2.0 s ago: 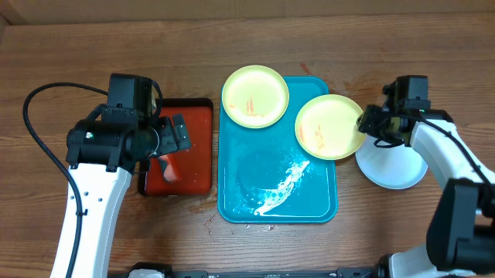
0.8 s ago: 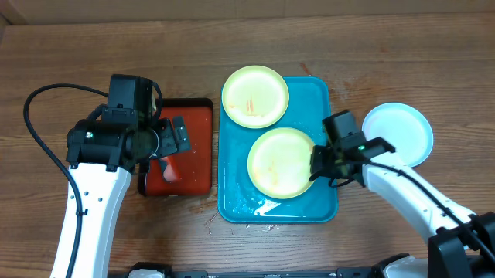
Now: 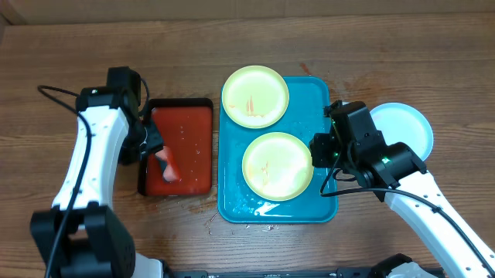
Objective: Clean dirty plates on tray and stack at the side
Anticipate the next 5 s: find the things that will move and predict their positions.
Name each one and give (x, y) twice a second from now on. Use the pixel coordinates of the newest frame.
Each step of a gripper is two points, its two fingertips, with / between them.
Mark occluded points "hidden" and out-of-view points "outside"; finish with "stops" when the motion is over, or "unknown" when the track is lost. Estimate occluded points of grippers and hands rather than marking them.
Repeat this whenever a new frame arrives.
red and dark green sponge: (167, 164) (169, 165) (180, 163) (185, 161) (183, 164) (180, 160) (179, 163) (183, 159) (199, 146) (214, 132) (232, 142)
robot's left gripper: (139, 160)/(154, 153) (165, 159)/(165, 159) (187, 158)/(190, 157) (173, 164)/(181, 160) (178, 161)/(178, 161) (171, 156)/(178, 154) (177, 163)/(178, 163) (170, 149)/(171, 149) (166, 142)/(167, 142) (184, 133)/(185, 133) (265, 152)/(266, 152)
robot's right gripper: (310, 147)/(321, 147) (308, 148)/(319, 148) (308, 149)/(319, 149) (309, 153)/(320, 153) (311, 157)/(322, 157) (311, 158)/(322, 158) (312, 158)/(322, 158) (322, 152)/(333, 153) (308, 160)/(325, 160) (308, 166)/(311, 166) (309, 165)/(309, 165)

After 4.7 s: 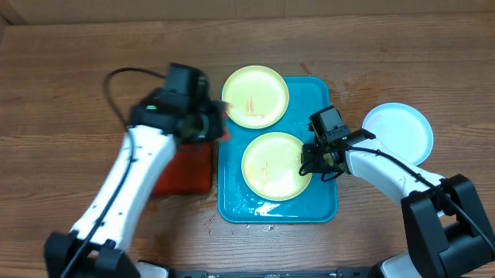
red and dark green sponge: (220, 127) (239, 152) (257, 165) (268, 168) (268, 169) (269, 156) (290, 164) (286, 171) (271, 170) (265, 158) (265, 168)
robot's left gripper: (219, 128)/(219, 128) (268, 163)/(268, 163) (247, 168)/(247, 168) (286, 174)/(287, 174) (247, 171)/(247, 171) (274, 152)/(274, 152) (292, 164)/(293, 164) (293, 171)/(294, 171) (257, 176)/(257, 176) (271, 152)/(271, 152) (273, 174)/(274, 174)

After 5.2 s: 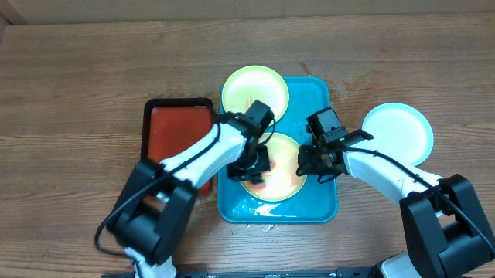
yellow plate: (272, 167) (272, 167) (273, 167) (268, 148) (209, 125) (183, 119) (174, 120) stops
red and dark green sponge: (254, 173) (217, 155) (190, 163) (177, 164) (177, 164) (177, 164) hidden hidden hidden hidden hidden
robot's left gripper: (256, 177)/(256, 177) (214, 156)/(215, 156) (172, 166)/(183, 162) (134, 155)/(169, 138) (114, 162)/(153, 136) (114, 166)/(153, 140) stops
robot's right gripper: (306, 167)/(306, 167) (306, 168)/(306, 168) (306, 167)/(306, 167) (308, 147)/(309, 147) (244, 105)/(244, 105) (226, 109)/(226, 109) (216, 113)/(216, 113) stops

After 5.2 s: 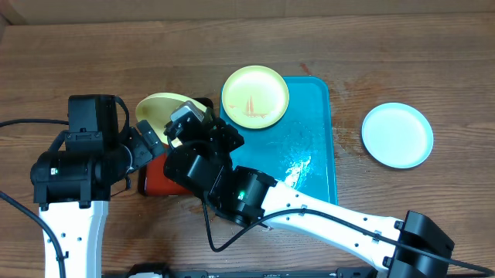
yellow plate: (171, 120) (171, 120) (181, 114) (272, 85) (360, 85) (395, 124) (398, 135) stops
yellow plate: (255, 97) (255, 97) (255, 97) (255, 97) (255, 97) (255, 97) (255, 97) (255, 97) (256, 99) (258, 109) (270, 118)
robot's right gripper: (213, 112)/(213, 112) (213, 112)/(213, 112) (223, 106)/(223, 106) (274, 94)/(274, 94) (417, 114)/(417, 114) (419, 154)/(419, 154) (406, 132)/(416, 144) (315, 89)/(333, 89) (285, 85)/(307, 82) (291, 105)/(291, 105) (307, 121)/(307, 121)

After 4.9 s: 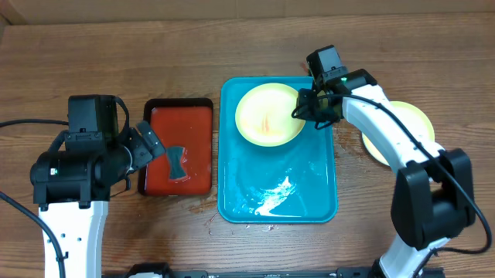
yellow plate: (270, 114) (271, 134) (269, 132) (270, 132) (270, 132) (270, 132) (270, 132) (270, 132) (268, 137) stops
red and dark green sponge: (177, 164) (177, 164) (177, 164) (175, 164) (166, 165) (170, 168) (173, 168) (173, 160) (168, 159) (175, 158) (178, 154)
robot's left gripper: (114, 167)/(153, 141) (116, 169)/(156, 144) (146, 171)/(169, 160) (170, 165)/(170, 165) (162, 158)/(163, 158) (166, 164)/(166, 164) (172, 164)/(172, 164) (171, 151)/(171, 151) (167, 160)/(167, 160) (170, 134)/(171, 134) (178, 161)/(179, 161)
robot's right gripper: (306, 115)/(306, 115) (300, 152)/(301, 153) (298, 130)/(307, 131) (300, 134)/(308, 134) (319, 122)/(329, 125) (315, 126)/(327, 127) (301, 137)/(310, 137) (298, 137)/(306, 137) (300, 141)/(300, 141) stops

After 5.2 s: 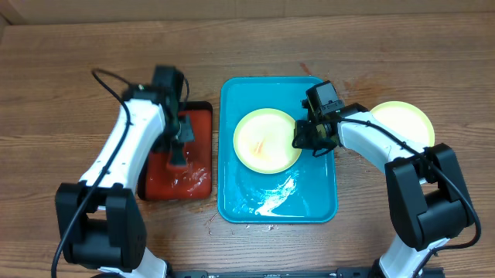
red and dark green sponge: (177, 152) (243, 117) (254, 145) (257, 145) (276, 149) (271, 158) (248, 155) (253, 142) (239, 141) (218, 142) (206, 144)
robot's left gripper: (176, 147)/(176, 147) (238, 105)/(239, 104) (251, 144)/(251, 144) (251, 132)/(252, 132) (289, 142)/(289, 142) (281, 156)/(281, 156) (232, 147)/(233, 147) (255, 129)/(256, 129) (275, 136)/(275, 136) (253, 129)/(253, 129) (169, 133)/(169, 133)

